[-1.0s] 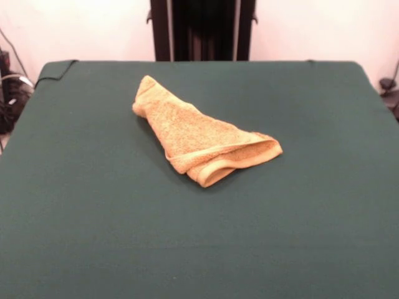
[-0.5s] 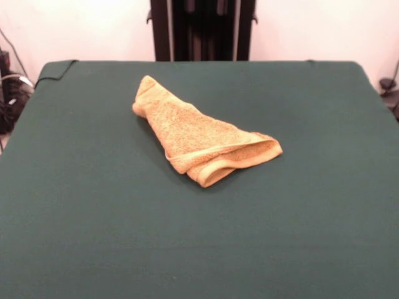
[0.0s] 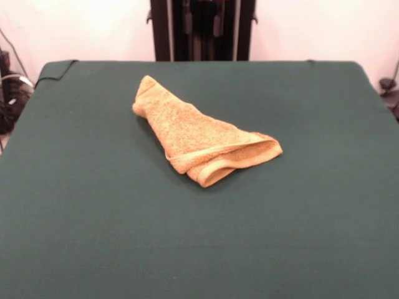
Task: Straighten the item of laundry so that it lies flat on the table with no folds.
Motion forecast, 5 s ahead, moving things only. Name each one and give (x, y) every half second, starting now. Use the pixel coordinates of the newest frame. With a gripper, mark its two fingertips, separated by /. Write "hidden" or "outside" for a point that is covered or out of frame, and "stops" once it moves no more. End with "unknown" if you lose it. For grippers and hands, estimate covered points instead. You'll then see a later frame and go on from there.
gripper: (218, 40)/(196, 38) (219, 57)/(198, 55) (217, 68)/(197, 65) (217, 72)/(197, 70) (217, 73)/(198, 71) (217, 83)/(198, 80) (219, 86)/(200, 84) (219, 86)/(200, 84) (216, 85)/(197, 83) (214, 88)/(195, 86) (213, 108)/(193, 105)

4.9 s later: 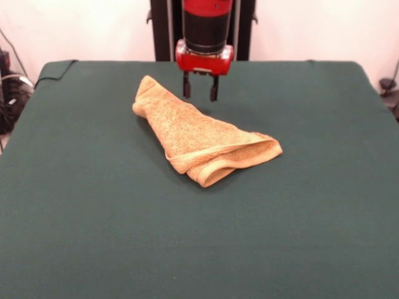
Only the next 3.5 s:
gripper: (213, 103)/(194, 100) (210, 123)/(190, 121) (209, 126)/(189, 123) (209, 122)/(189, 119) (209, 109)/(188, 107) (204, 111)/(182, 108) (207, 116)/(184, 114) (206, 126)/(183, 123)

